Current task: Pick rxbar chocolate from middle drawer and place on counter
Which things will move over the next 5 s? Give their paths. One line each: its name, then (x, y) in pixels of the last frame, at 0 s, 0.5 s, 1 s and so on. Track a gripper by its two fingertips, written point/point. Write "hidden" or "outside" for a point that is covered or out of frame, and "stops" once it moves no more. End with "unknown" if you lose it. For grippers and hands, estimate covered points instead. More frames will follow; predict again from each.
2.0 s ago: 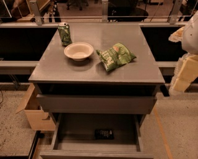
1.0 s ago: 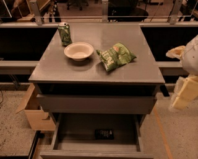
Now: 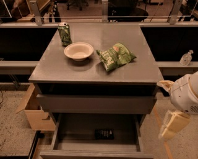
white gripper with yellow fingers: (157, 84)/(162, 139) (150, 90)/(153, 142) (145, 98)/(146, 146) (141, 106)/(141, 151) (137, 114)/(135, 156) (135, 115)/(132, 155) (133, 116)/(129, 155) (131, 118)/(126, 154) (129, 119)/(123, 153) (127, 119)/(120, 151) (125, 118)/(117, 148)

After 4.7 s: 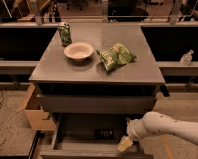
white gripper with yellow fingers: (127, 119)/(119, 150) (124, 118)/(116, 147) (121, 117)/(112, 146) (118, 117)/(109, 145) (116, 118)/(106, 145) (113, 119)/(103, 146) (111, 119)/(101, 147) (110, 120)/(101, 147) (110, 121)/(101, 146) (110, 122)/(101, 144) (109, 123)/(101, 142)

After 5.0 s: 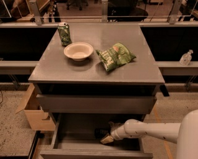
black rxbar chocolate bar: (104, 134) (105, 131) (105, 130) (104, 128) (102, 126) (101, 125) (101, 127) (99, 130) (97, 131) (95, 131) (88, 130)
white gripper with yellow fingers: (109, 123)/(101, 142) (107, 125)/(102, 137) (106, 126)/(102, 135) (104, 124)/(101, 133) (103, 121)/(100, 131) (101, 120)/(99, 130) (100, 122)/(98, 132) (99, 124)/(97, 135) (97, 125)/(95, 137) (94, 125)/(92, 138) (87, 122)/(86, 136)

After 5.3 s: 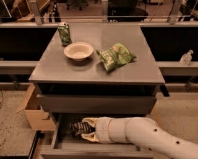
black rxbar chocolate bar: (83, 129) (80, 127) (80, 122) (80, 114) (81, 105) (82, 98) (82, 98) (73, 87) (68, 77) (65, 70) (65, 66)
white gripper with yellow fingers: (83, 120)/(81, 135) (80, 118)/(79, 134) (79, 113)/(79, 128) (79, 105)/(80, 121) (80, 96)/(81, 111) (81, 88)/(82, 104) (80, 88)/(82, 103) (72, 77)/(75, 93) (67, 66)/(70, 83) (63, 60)/(67, 76) (63, 57)/(66, 72)

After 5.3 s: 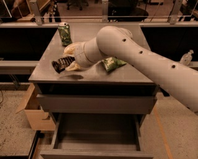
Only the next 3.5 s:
black rxbar chocolate bar: (65, 64) (65, 63) (65, 63) (65, 68) (67, 70) stops
white gripper with yellow fingers: (63, 55)/(66, 69) (64, 54)/(66, 69) (64, 54)/(66, 69) (63, 53)/(67, 73) (62, 40)/(68, 75) (62, 40)/(68, 75) (62, 43)/(68, 76) (62, 46)/(68, 77)

